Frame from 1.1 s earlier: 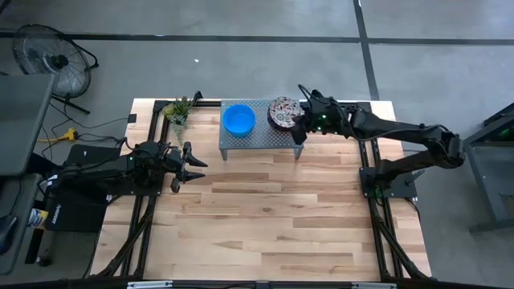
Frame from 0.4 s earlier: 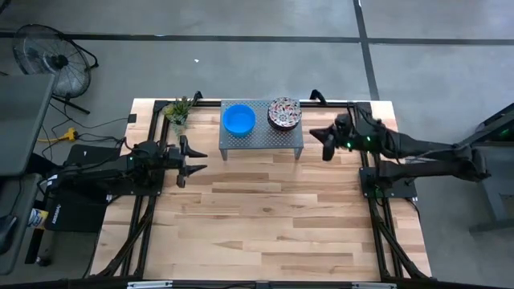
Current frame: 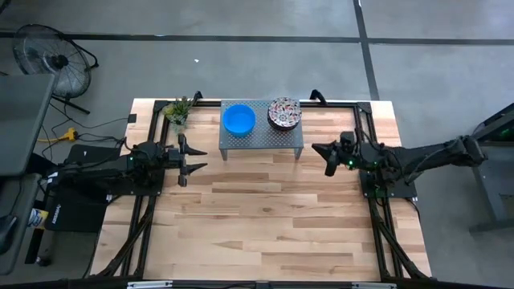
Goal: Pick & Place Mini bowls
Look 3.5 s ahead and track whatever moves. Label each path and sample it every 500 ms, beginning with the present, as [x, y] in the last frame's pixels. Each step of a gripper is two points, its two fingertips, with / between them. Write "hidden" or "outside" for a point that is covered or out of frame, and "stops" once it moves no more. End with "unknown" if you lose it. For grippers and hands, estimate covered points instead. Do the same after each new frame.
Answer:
robot's right gripper: [311, 145]/[311, 145] [313, 156]/[313, 156] [319, 154]/[319, 154] [320, 162]/[320, 162] stops

